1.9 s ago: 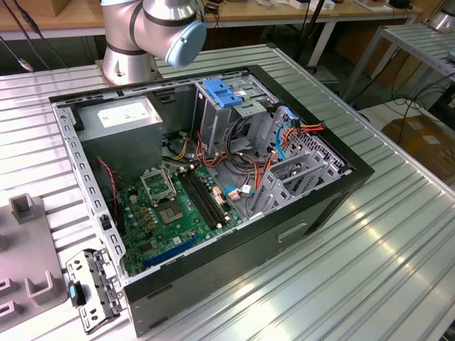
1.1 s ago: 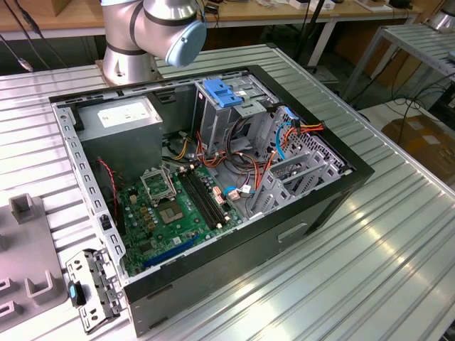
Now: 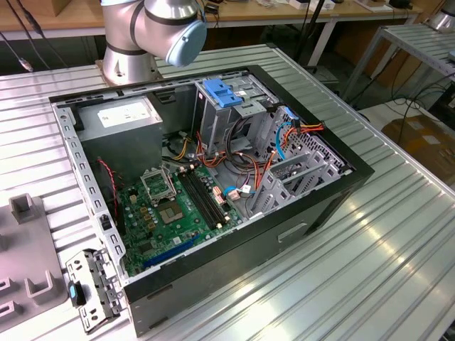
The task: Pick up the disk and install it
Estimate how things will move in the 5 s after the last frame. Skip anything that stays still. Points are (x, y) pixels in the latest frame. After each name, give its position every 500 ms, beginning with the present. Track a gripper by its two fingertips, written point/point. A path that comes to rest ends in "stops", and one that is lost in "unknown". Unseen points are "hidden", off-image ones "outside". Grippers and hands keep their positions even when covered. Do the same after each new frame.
hard disk in blue caddy: hidden hidden hidden hidden hidden hidden (2, 108) (5, 103) (7, 97) (10, 90) (14, 80)

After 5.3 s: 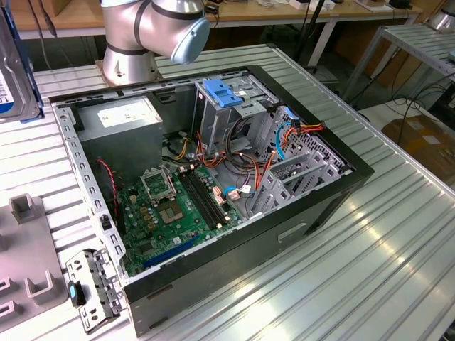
hard disk in blue caddy: (16, 74) (20, 70) (25, 67) (30, 63) (35, 60) (40, 59) (50, 57) (59, 56) (69, 55) (80, 53) (91, 52)
gripper: outside outside outside outside outside outside (1, 22)/(5, 35) (16, 21)/(20, 34) (29, 21)/(34, 33) (46, 20)/(51, 32) (59, 19)/(65, 31)

